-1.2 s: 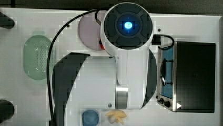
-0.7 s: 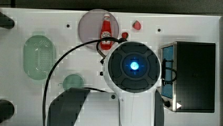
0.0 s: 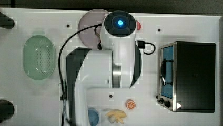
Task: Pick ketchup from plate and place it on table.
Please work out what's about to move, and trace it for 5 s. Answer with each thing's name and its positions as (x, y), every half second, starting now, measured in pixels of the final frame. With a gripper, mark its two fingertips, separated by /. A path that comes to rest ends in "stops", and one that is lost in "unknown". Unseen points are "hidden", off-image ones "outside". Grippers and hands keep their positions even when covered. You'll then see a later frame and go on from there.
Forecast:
gripper: (120, 66)/(105, 53) (116, 59)/(100, 51) (115, 40)/(99, 36) (113, 35)/(98, 33) (111, 35)/(97, 34) (111, 35)/(98, 34) (108, 33)/(98, 32) (107, 33)/(97, 32) (111, 24)/(99, 22) (128, 40)/(114, 36) (127, 66)/(115, 63)

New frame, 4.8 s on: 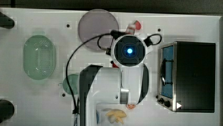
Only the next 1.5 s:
red ketchup bottle: (124, 49) (121, 66) (120, 71) hidden
gripper: (130, 59)/(116, 55) (125, 76)/(114, 73) (123, 80)/(112, 76) (128, 73)/(113, 69)

